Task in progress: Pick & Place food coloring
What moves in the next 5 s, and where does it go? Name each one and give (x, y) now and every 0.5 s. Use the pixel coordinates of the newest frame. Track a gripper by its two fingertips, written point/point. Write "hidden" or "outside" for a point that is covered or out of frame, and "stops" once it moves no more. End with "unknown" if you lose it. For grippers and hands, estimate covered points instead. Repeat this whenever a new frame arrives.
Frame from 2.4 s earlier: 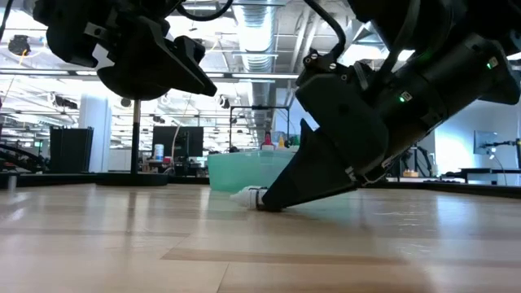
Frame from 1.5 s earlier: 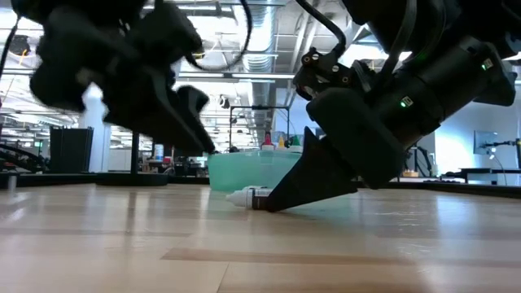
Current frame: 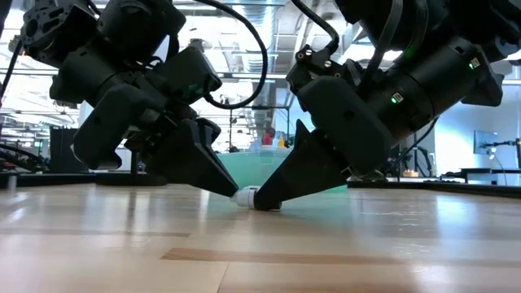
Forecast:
white-capped food coloring bottle: (255, 199) (255, 199) (256, 199) (263, 139) (267, 135) (270, 148) hidden hidden hidden hidden hidden
robot's left gripper: (235, 192)/(234, 192) (235, 192)/(234, 192) (235, 172)/(231, 174) (197, 172)/(193, 176) (204, 167)/(200, 169) (205, 165)/(201, 168) (210, 161)/(206, 164) (235, 151)/(229, 155) (265, 179)/(259, 184) (258, 195)/(251, 201) (253, 199)/(248, 202)
robot's right gripper: (258, 201)/(265, 200) (261, 204)/(265, 203) (264, 205)/(268, 204) (269, 153)/(272, 155) (279, 105)/(283, 105) (278, 145)/(282, 145) (278, 148)/(285, 148) (276, 87)/(282, 91) (324, 13)/(319, 27) outside/(345, 5) (394, 55)/(383, 71)

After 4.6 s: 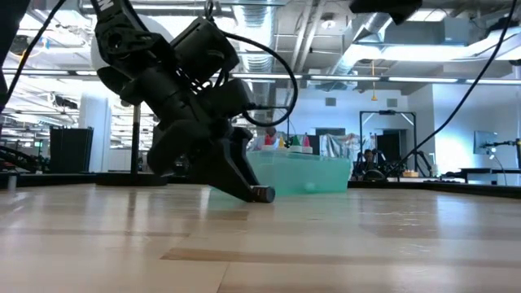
dark brown food coloring bottle: (259, 194) (256, 194) (269, 178) (308, 130) hidden hidden hidden hidden hidden hidden hidden
robot's left gripper: (256, 197)/(249, 202) (253, 200)/(248, 202) (268, 185)/(265, 186) (305, 133)/(304, 135) (260, 149)/(261, 151) (258, 151)/(260, 156) (259, 111)/(259, 112) outside outside (145, 18)/(137, 9) (134, 31)/(126, 24)
robot's right gripper: outside/(351, 9) (398, 71)/(388, 85) (404, 107)/(396, 115) (404, 108)/(397, 116) (401, 107)/(394, 115) (395, 109)/(390, 116) (370, 92)/(367, 94) (339, 48)/(337, 53) (361, 53)/(359, 61) (392, 45)/(386, 55) (407, 42)/(397, 51)

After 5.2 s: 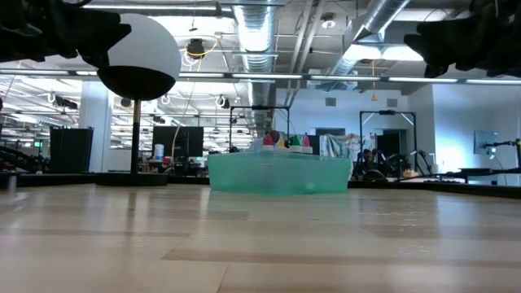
robot's left gripper: (130, 28)/(121, 20) (129, 32)/(120, 25) (128, 16)/(118, 10) (132, 43)/(120, 39) (132, 66)/(121, 62) (136, 70)/(126, 67) stops
robot's right gripper: (416, 30)/(404, 40) (428, 31)/(414, 40) (432, 24)/(417, 34) (430, 40)/(415, 50) (428, 62)/(413, 70) (423, 65)/(410, 73) stops

